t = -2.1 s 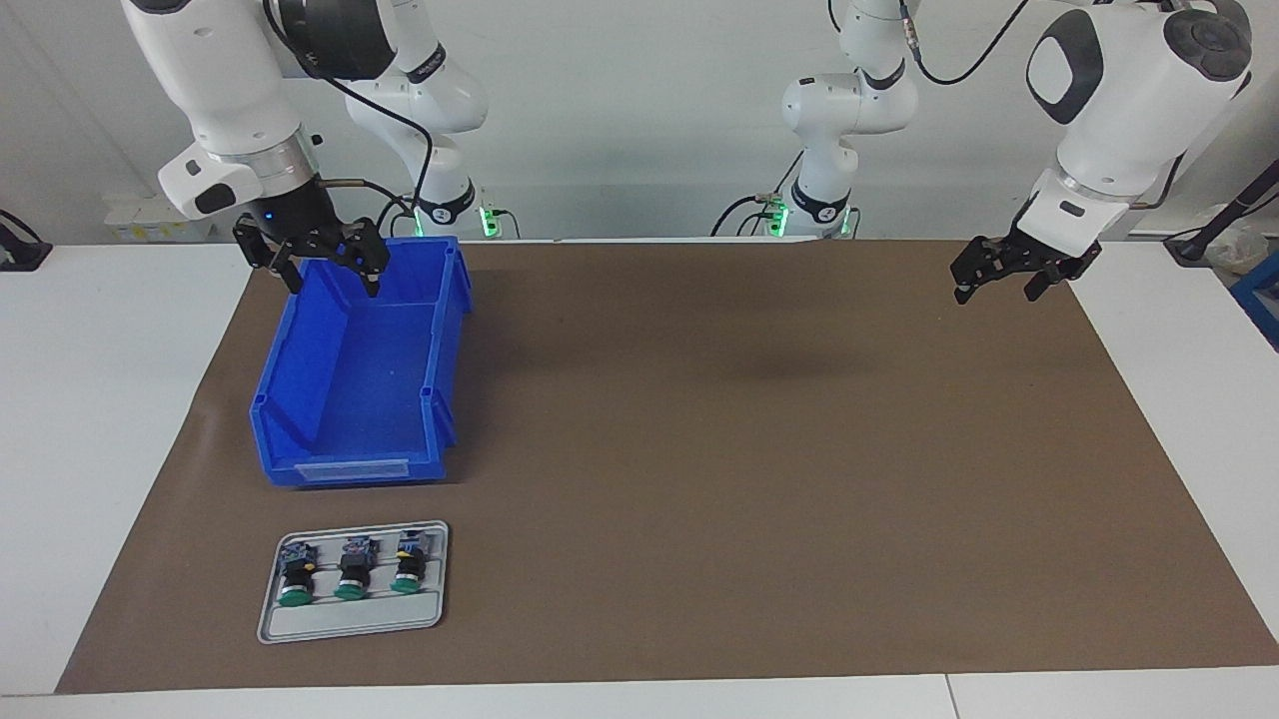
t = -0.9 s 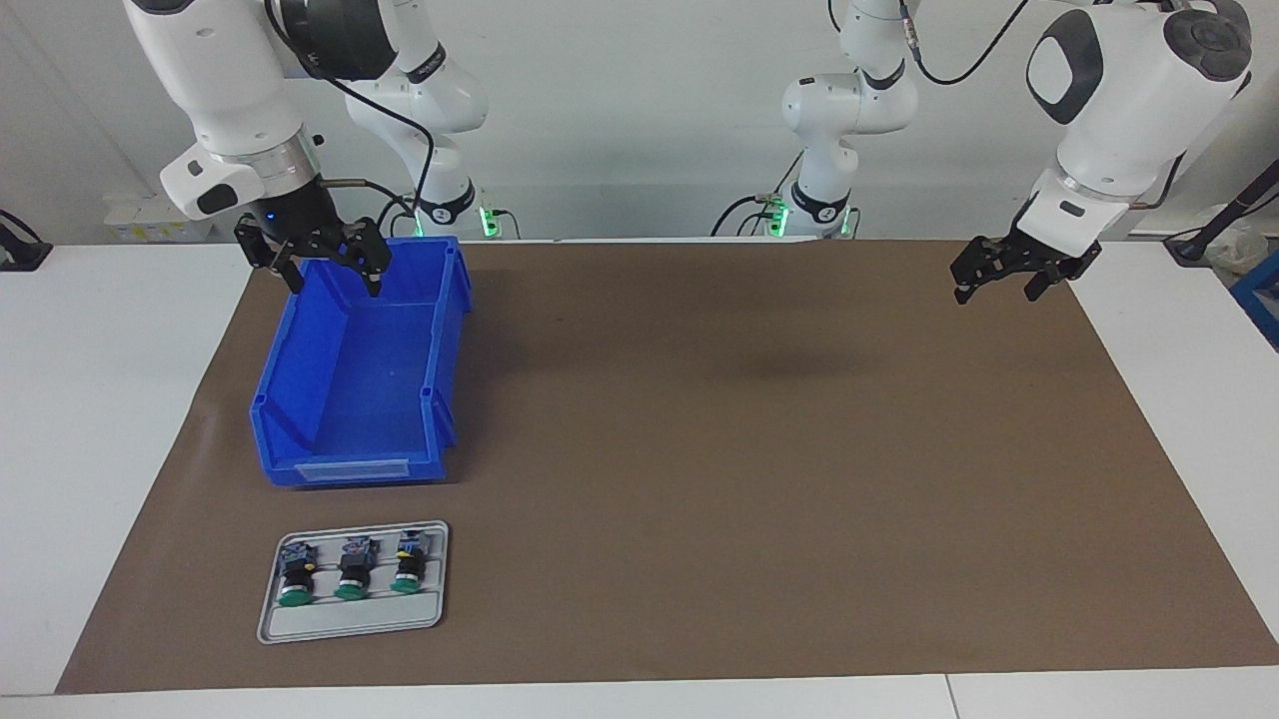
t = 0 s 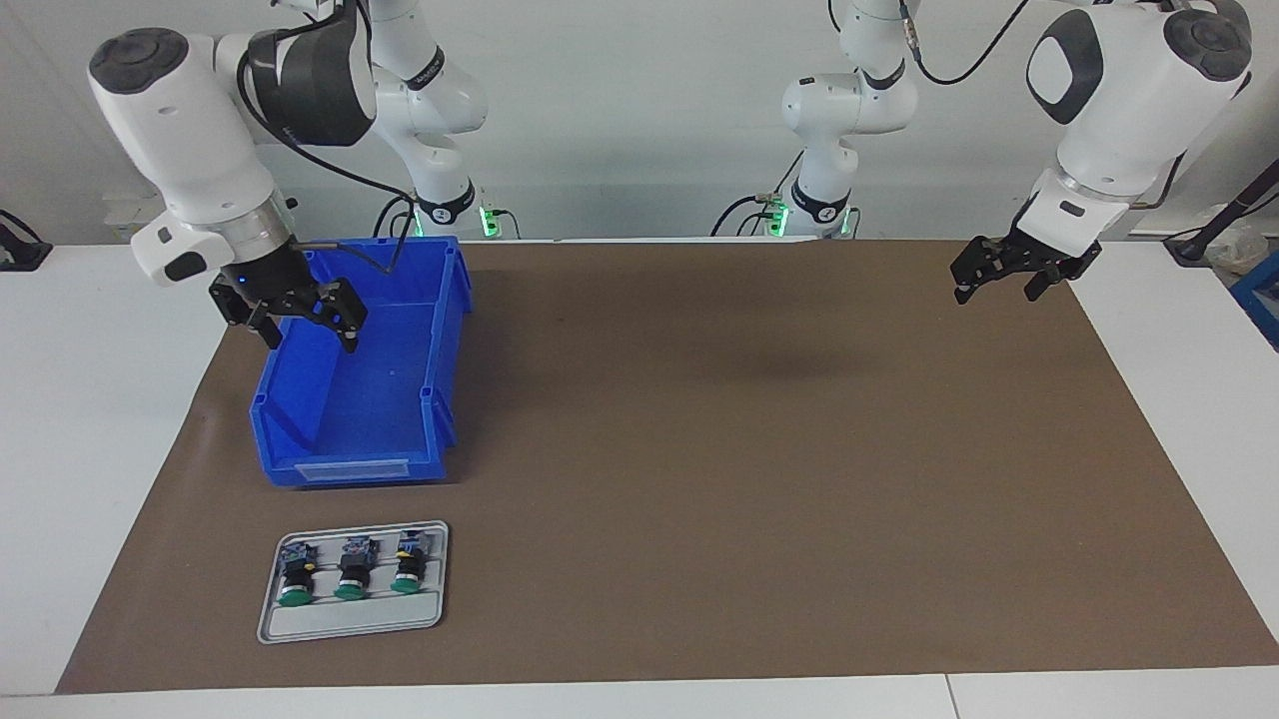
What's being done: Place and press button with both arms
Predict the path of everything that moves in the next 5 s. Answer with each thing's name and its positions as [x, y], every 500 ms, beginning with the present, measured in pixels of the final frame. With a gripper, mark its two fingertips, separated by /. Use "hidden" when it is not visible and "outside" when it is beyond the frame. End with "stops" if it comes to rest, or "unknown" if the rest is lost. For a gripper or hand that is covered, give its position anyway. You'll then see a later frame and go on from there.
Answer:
green-capped push button: [354, 567] [354, 567] [354, 567] [354, 567] [354, 567] [354, 567] [351, 566] [350, 555] [435, 525] [549, 478] [649, 434]
robot's right gripper: [280, 340]/[350, 345] [282, 422]/[351, 426] [294, 514]/[359, 515] [311, 559]/[370, 560] [322, 564]/[377, 564] [329, 558]/[381, 559] [342, 559]/[369, 559] [336, 535]/[362, 540] [431, 511]/[453, 523] [574, 465]/[588, 485] [664, 418]/[672, 438]

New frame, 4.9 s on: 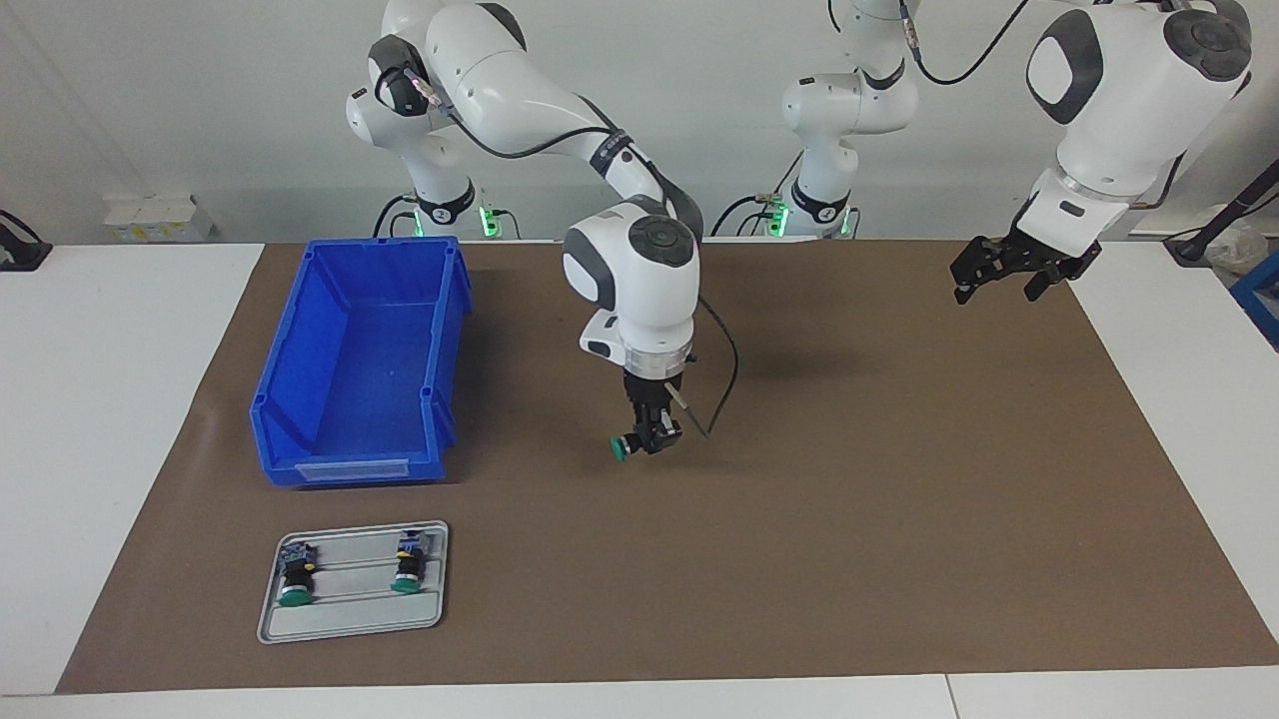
green-capped push button: [642, 439] [684, 412] [700, 403] stops
robot's left gripper: [965, 297]/[1031, 293] [965, 297]/[1031, 293] [965, 297]/[1031, 293] [966, 301]/[1032, 298] [960, 305]/[1032, 321] [947, 295]/[1009, 333] [953, 288]/[990, 339] [934, 283]/[960, 335] [910, 298]/[927, 338] [808, 324]/[823, 359] [737, 355]/[753, 389]
robot's right gripper: [652, 424]/[662, 444] [693, 402]/[697, 421] [707, 396]/[709, 415] [706, 394]/[708, 412] [709, 377]/[715, 418] [681, 373]/[698, 415] [571, 339]/[602, 378] [431, 291]/[477, 322] [341, 283]/[404, 299] [298, 273]/[372, 277] [298, 276]/[372, 279]

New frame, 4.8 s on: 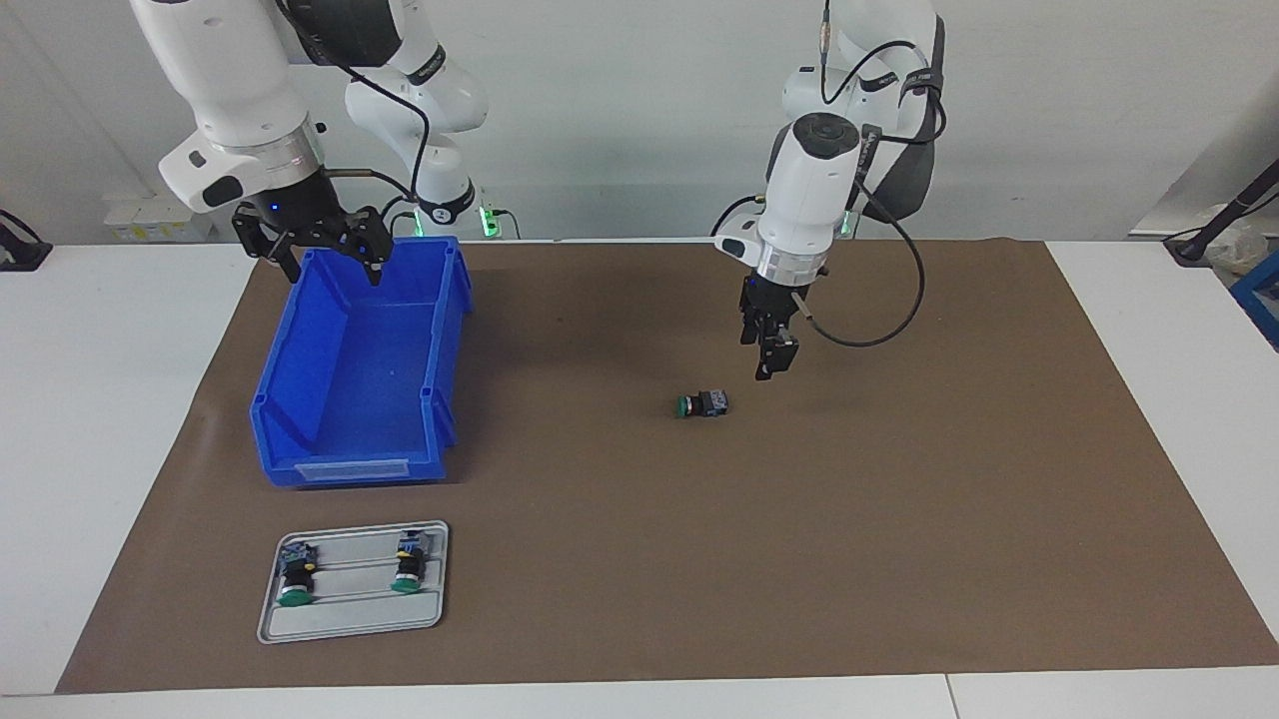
green-capped push button: [701, 403] [701, 403] [701, 403] [701, 403] [701, 403] [701, 403] [701, 408] [717, 412] [736, 414] [755, 417] [805, 407]
robot's left gripper: [749, 344]/[764, 377] [706, 360]/[726, 401] [681, 378]/[701, 417] [678, 387]/[698, 426] [678, 393]/[696, 428] [680, 400]/[695, 427] [686, 407]/[695, 423] [688, 407]/[696, 422] [701, 410]/[710, 425] [738, 415]/[750, 430] [792, 400]/[805, 418]

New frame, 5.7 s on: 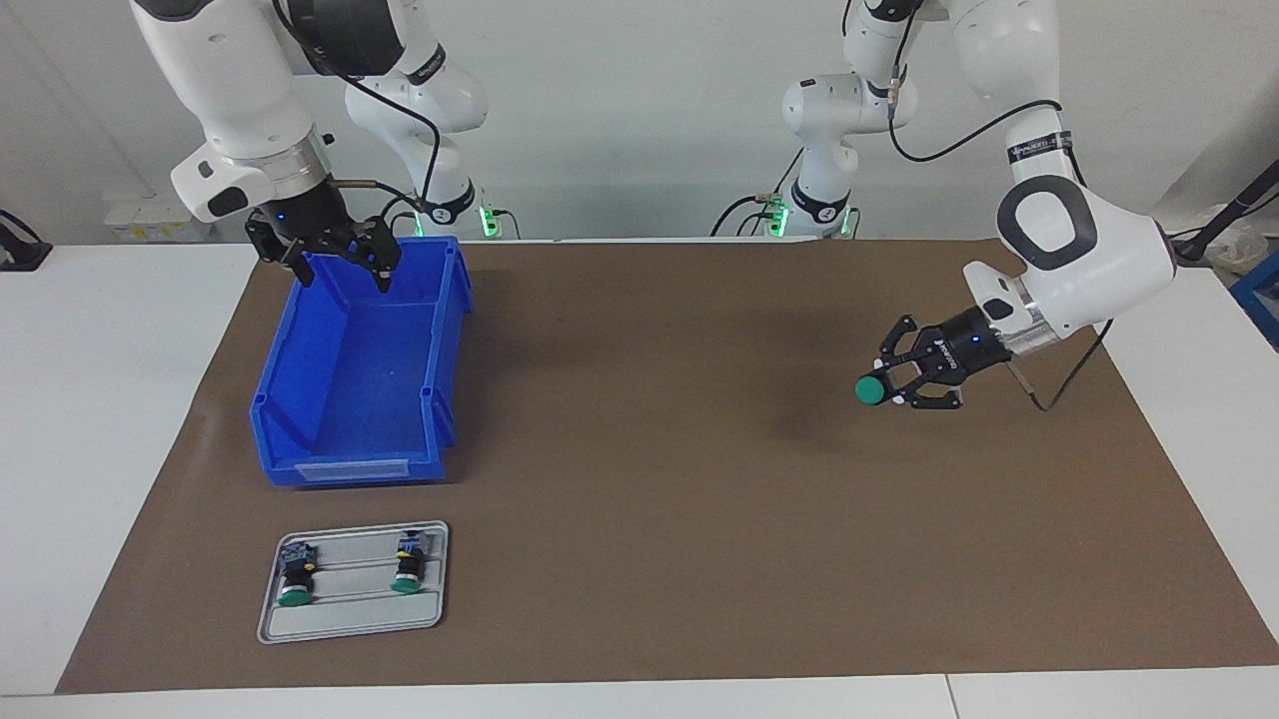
green-capped push button: [879, 391] [873, 383] [841, 382] [823, 382] [790, 390] [752, 397] [734, 390] stops
robot's left gripper: [867, 383]/[878, 402] [861, 377]/[874, 394] [830, 377]/[845, 392] [802, 382]/[818, 395] [773, 391]/[788, 404] [741, 393]/[755, 406] [724, 385]/[738, 399] [723, 383]/[737, 397] [716, 376]/[734, 395] stops

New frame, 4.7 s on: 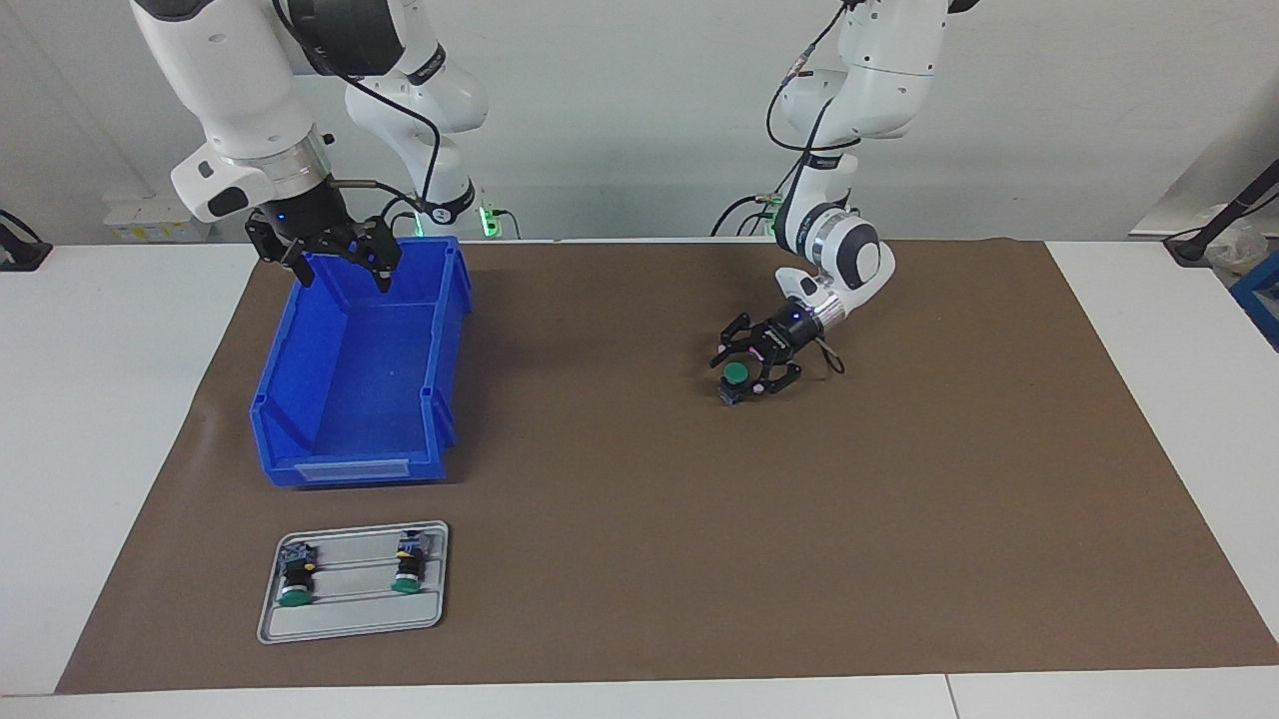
robot's left gripper: [713, 369]/[741, 398] [715, 370]/[744, 399] [744, 370]/[776, 395] [763, 374]/[792, 396] [816, 380]/[847, 404] [899, 348]/[929, 385] [944, 349]/[979, 387] [890, 355]/[928, 381] [890, 342]/[937, 357] [963, 284]/[1032, 296] [996, 276]/[1064, 283]

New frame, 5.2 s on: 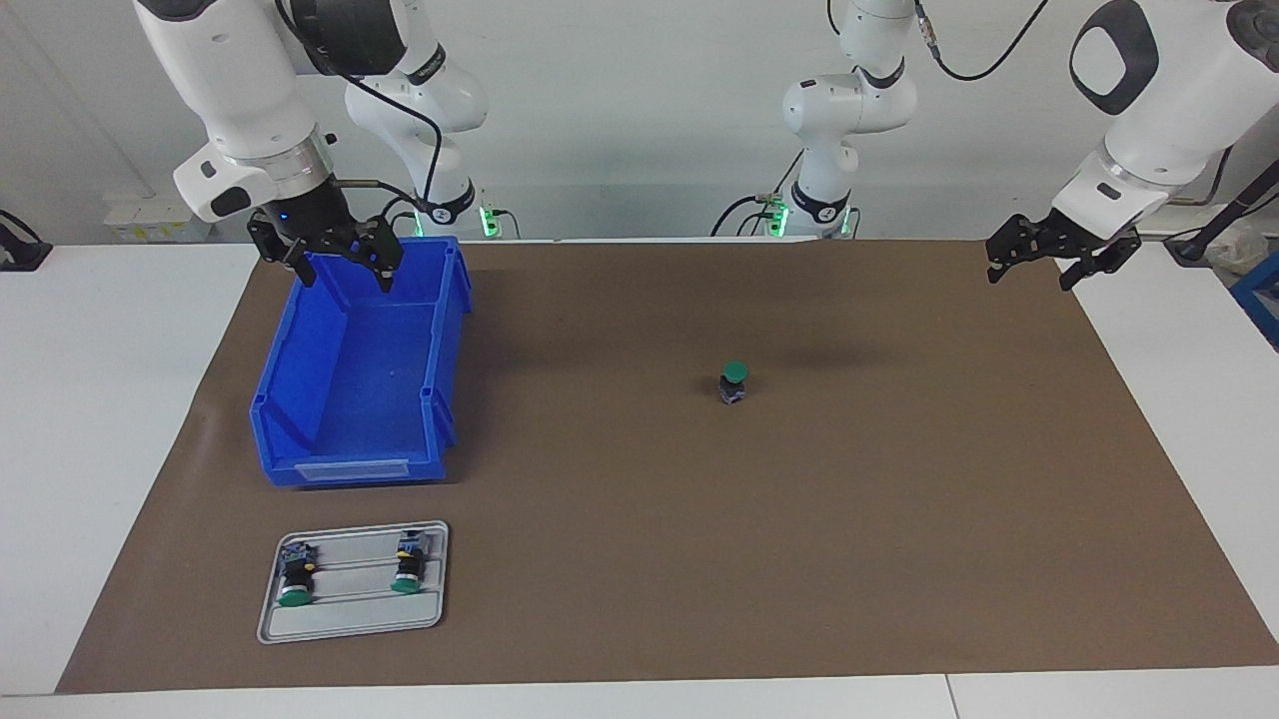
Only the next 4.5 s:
robot's left gripper: [994, 279]/[1060, 280] [929, 301]/[968, 303] [847, 335]/[848, 335] [780, 368]/[780, 368] [745, 375]/[746, 375] [735, 376]/[735, 376] [734, 378]/[734, 378] [744, 369]/[744, 369] [853, 346]/[854, 346] [967, 322]/[968, 322]
robot's right gripper: [314, 280]/[385, 286] [314, 280]/[385, 286] [314, 280]/[385, 286] [314, 280]/[385, 286] [314, 280]/[385, 286] [314, 280]/[385, 286] [314, 280]/[385, 286] [313, 280]/[384, 286] [324, 284]/[395, 290] [421, 298]/[487, 306]

